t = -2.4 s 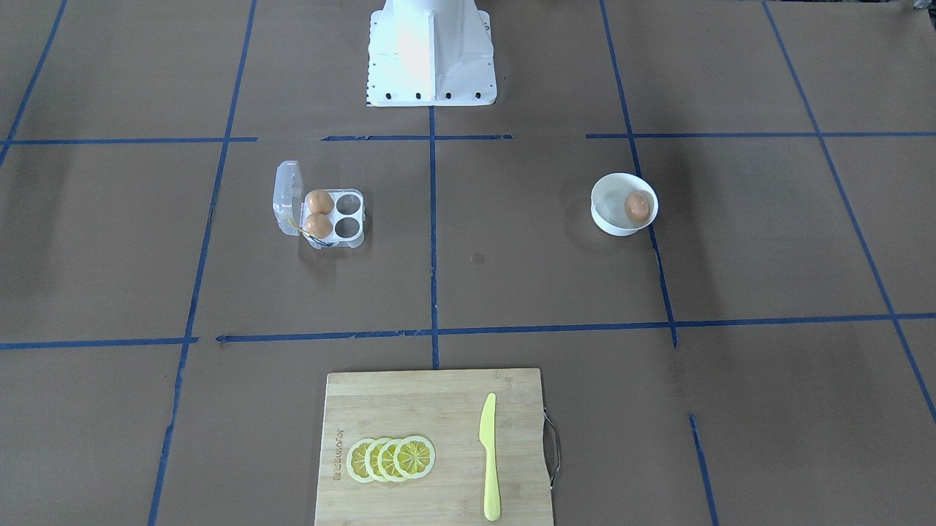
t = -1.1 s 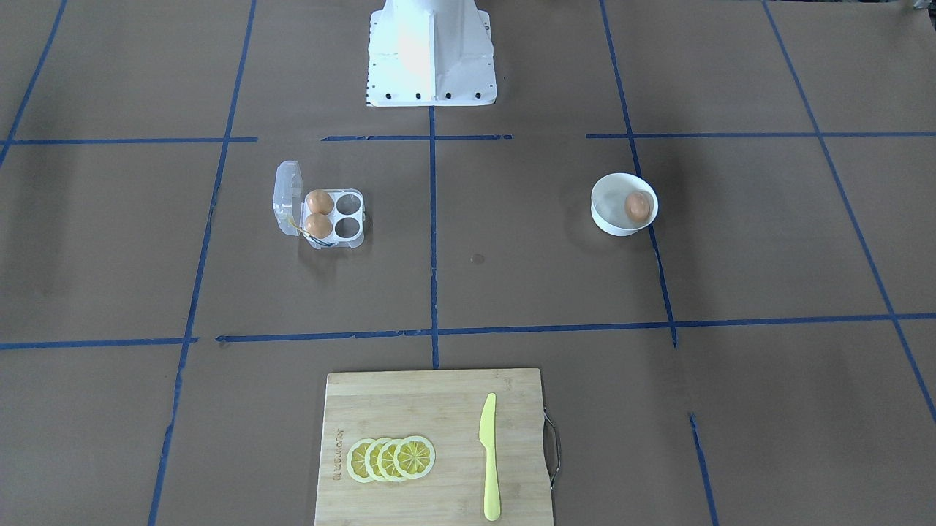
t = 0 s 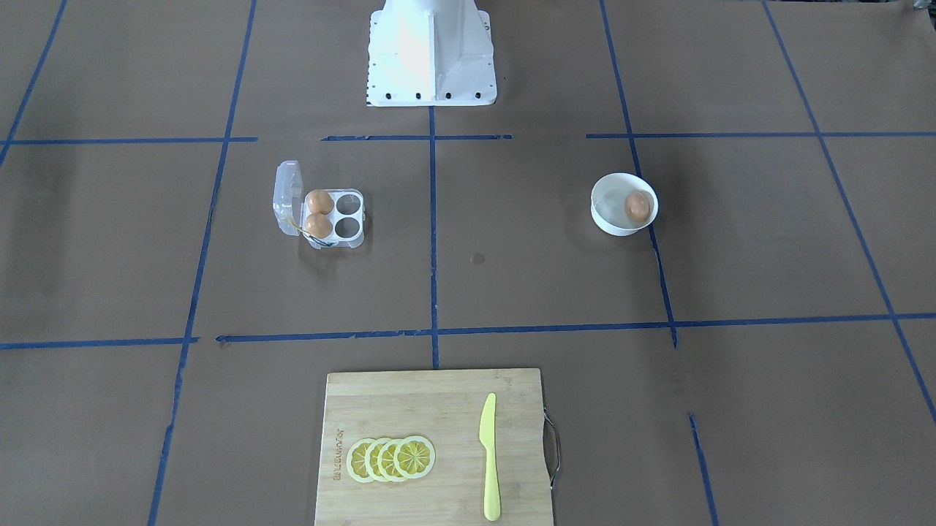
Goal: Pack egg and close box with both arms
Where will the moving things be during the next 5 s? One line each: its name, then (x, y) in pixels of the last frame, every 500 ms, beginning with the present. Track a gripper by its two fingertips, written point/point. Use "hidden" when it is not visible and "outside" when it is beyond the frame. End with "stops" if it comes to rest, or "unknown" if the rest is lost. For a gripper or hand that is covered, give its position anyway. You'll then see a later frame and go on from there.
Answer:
robot's left gripper: outside outside/(876, 212) (766, 224)/(718, 211) (670, 210)/(632, 208) (654, 209)/(617, 209) (647, 207)/(611, 208) (644, 204)/(608, 204) (650, 204)/(613, 203) (648, 205)/(612, 204) (642, 207)/(609, 206) (636, 210)/(603, 209)

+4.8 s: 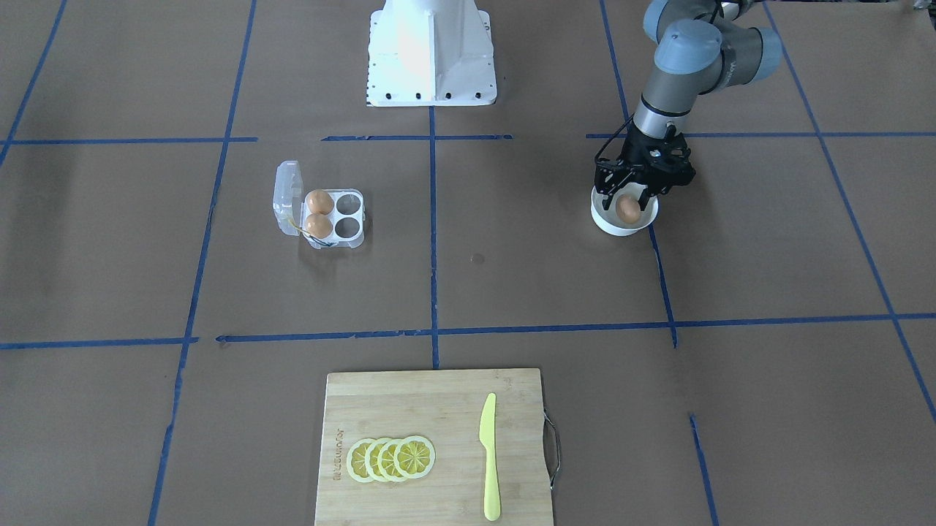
brown egg: (627, 209) (624, 210) (620, 210) (603, 208) (571, 203) (538, 198) (441, 181) (392, 181) (357, 185) (351, 190) (344, 195)
robot's left gripper: (639, 209)/(606, 208) (635, 211)/(602, 210) (631, 213)/(603, 212) (626, 210)/(602, 209) (619, 207)/(594, 201) (552, 212)/(531, 193) (446, 200)/(430, 175) (376, 190)/(363, 167) (360, 203)/(348, 182) (343, 209)/(332, 188) (338, 208)/(327, 188)

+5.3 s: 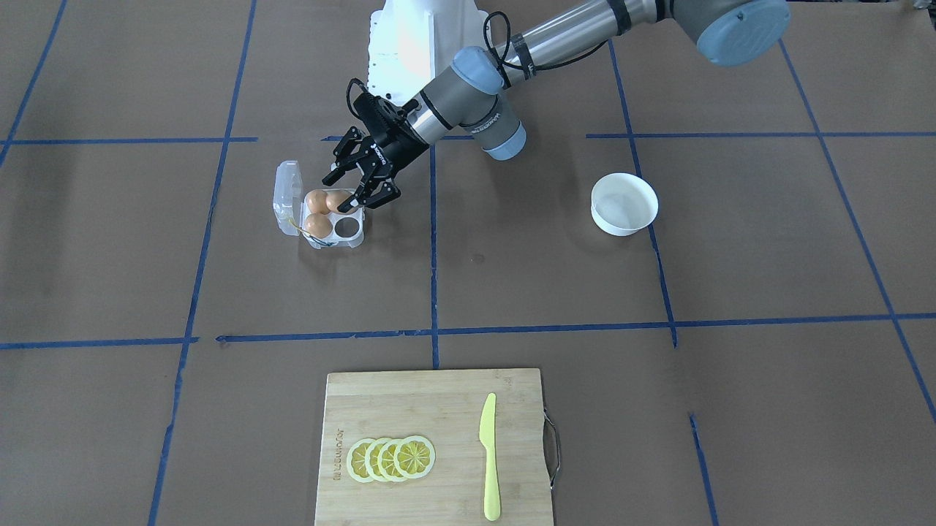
robot's left gripper: (338, 208)/(326, 186) (343, 211)/(324, 176) (349, 215)/(325, 175) (424, 223)/(392, 182) (591, 249)/(539, 215) (844, 283)/(767, 253) outside outside outside stops
robot's right gripper: outside outside outside outside outside outside outside outside (2, 208)/outside (147, 203)/(97, 211) (249, 205)/(212, 212)

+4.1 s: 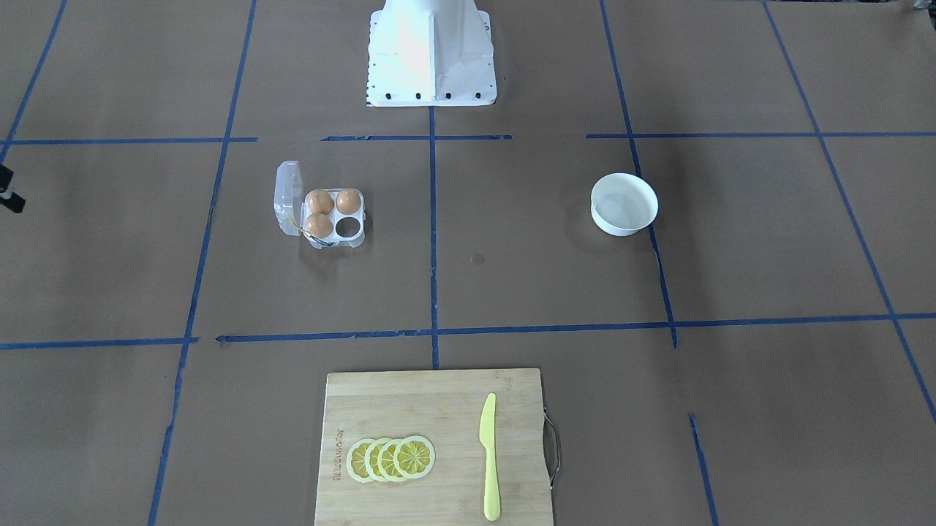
robot's right gripper: (24, 206)/outside (163, 203)/(114, 210) (259, 205)/(225, 211) (304, 200)/(303, 200) (297, 211)/(297, 211) (194, 238)/(194, 238) outside outside outside outside outside

